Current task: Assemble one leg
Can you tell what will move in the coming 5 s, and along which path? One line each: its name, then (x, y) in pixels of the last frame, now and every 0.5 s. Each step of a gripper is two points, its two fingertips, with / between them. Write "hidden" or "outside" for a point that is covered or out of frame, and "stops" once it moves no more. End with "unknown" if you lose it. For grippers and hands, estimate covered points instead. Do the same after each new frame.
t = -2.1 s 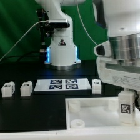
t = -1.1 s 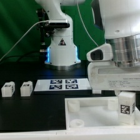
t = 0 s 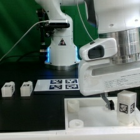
gripper: (114, 109)/outside (118, 108)/outside (118, 106)/(136, 107) (122, 105)/(134, 111) (127, 105)/(128, 112) (130, 106)/(125, 112) (129, 104)/(132, 114) (122, 105)/(139, 112) (120, 105)/outside (110, 110)/(139, 107) (109, 111)/(134, 107)

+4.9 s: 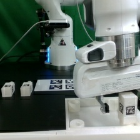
white table leg with tags: (128, 109) (126, 110) (124, 110) (126, 110) (128, 109) stops
gripper: (108, 112)/(135, 106) (116, 109)/(129, 108) (121, 108)/(133, 110) (129, 108)/(134, 112) (133, 109)/(133, 114) (128, 102)/(138, 112) (120, 102)/outside (117, 103)/outside (125, 103)/(137, 106) (129, 103)/(135, 109) (132, 103)/(132, 109)

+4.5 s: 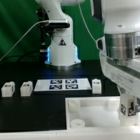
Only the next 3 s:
gripper: (129, 103)/(135, 109) (132, 103)/(132, 109) (131, 101)/(132, 113) (138, 93)/outside (139, 93)/outside stops

